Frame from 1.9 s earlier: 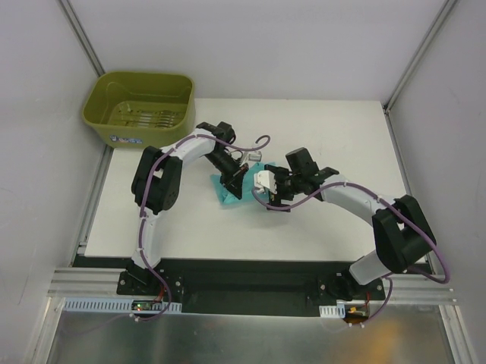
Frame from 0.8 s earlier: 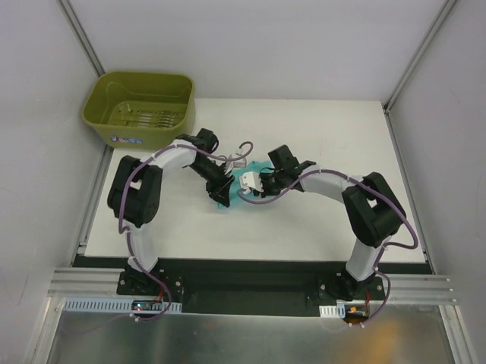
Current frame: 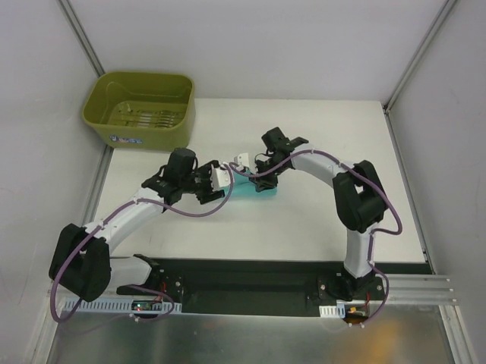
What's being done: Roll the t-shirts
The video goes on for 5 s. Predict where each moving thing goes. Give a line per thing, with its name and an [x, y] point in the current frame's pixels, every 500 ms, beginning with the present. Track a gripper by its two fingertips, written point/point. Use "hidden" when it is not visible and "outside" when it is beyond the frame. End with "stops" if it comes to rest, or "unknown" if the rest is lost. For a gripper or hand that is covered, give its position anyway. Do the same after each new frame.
teal t-shirt: [248, 186] [250, 184] [252, 183] [252, 185] [252, 188] [250, 190] [249, 194] [249, 194] [245, 195] stops
robot's left gripper: [218, 177]/[222, 194] [227, 187]/[226, 205] [230, 176]/[229, 192] [234, 171]/[231, 189] [238, 185]/[229, 208] [233, 191]/[231, 195] [234, 193]/[234, 195] [235, 200]/[235, 201] [233, 197]/[233, 198] [231, 202]/[231, 202] [229, 199]/[230, 199]
robot's right gripper: [257, 191]/[257, 188] [257, 190]/[257, 188] [256, 192]/[256, 190] [258, 195]/[258, 192] [259, 195]/[258, 193] [258, 195]/[258, 192] [285, 179]/[293, 161] [280, 195]/[286, 173] [272, 209]/[270, 183] [265, 210]/[258, 186] [260, 211]/[250, 190]

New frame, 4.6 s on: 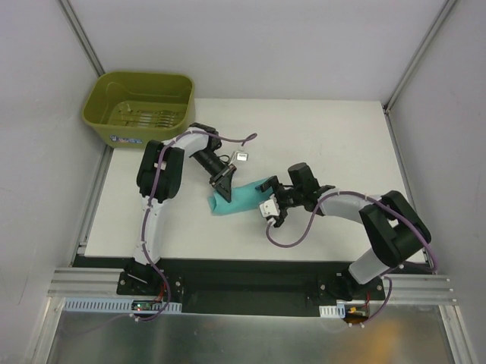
teal t-shirt: [242, 197] [242, 197] [241, 197] [244, 199] [248, 202] [253, 202] [256, 203] [252, 204] stops
robot's left gripper: [230, 200]/[231, 200] [229, 199]/[230, 199] [229, 199]/[230, 199] [209, 187]/[213, 194] [208, 181]/[214, 202] [234, 191]/[231, 214] [235, 186]/[235, 204] [225, 188]/[224, 212] [233, 191]/[229, 216] [235, 192]/[231, 215] [235, 197]/[230, 218]
robot's right gripper: [263, 212]/[255, 189] [256, 207]/[248, 187] [253, 200]/[249, 192] [257, 201]/[253, 195] [260, 203]/[258, 199] [264, 204]/[262, 200] [268, 204]/[267, 200] [260, 206]/[260, 203] stops

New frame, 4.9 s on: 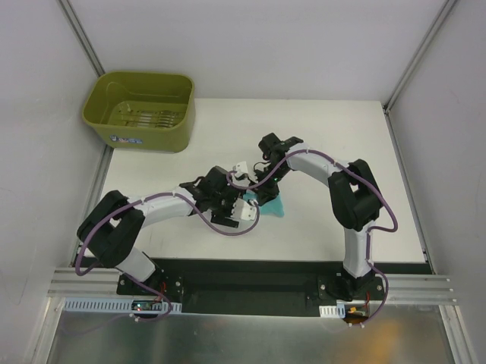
teal t-shirt: [251, 204] [252, 206] [251, 213] [249, 219] [249, 210] [238, 150] [195, 111] [163, 91] [163, 107] [179, 114] [185, 116]
olive green plastic bin: [140, 111] [140, 111] [140, 111] [140, 111] [140, 111] [140, 111] [140, 111] [140, 111] [140, 111] [145, 112] [151, 115]
robot's left gripper: [235, 197]/[230, 218] [234, 207]/[233, 211] [233, 220]/[232, 224] [229, 225]/[228, 229] [231, 218]/[230, 221] [224, 152]/[225, 156] [184, 98]/[188, 100] [146, 102]/[150, 103] [147, 115]/[151, 117] [172, 126]/[175, 129] [176, 125]/[189, 136]
robot's right gripper: [259, 205]/[258, 202] [260, 207]/[260, 204] [260, 209]/[259, 206] [266, 218]/[263, 207] [289, 176]/[293, 163] [305, 172]/[318, 162] [300, 170]/[314, 164] [300, 174]/[314, 168] [300, 178]/[314, 172] stops

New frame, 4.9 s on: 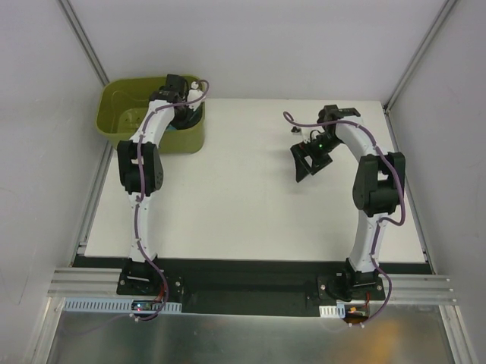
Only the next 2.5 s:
robot's left gripper: [175, 124]/[187, 134] [178, 115]/[194, 125] [167, 110]/[168, 110] [165, 126]/[166, 126] [183, 130]/[183, 130] [183, 131]/[184, 131]

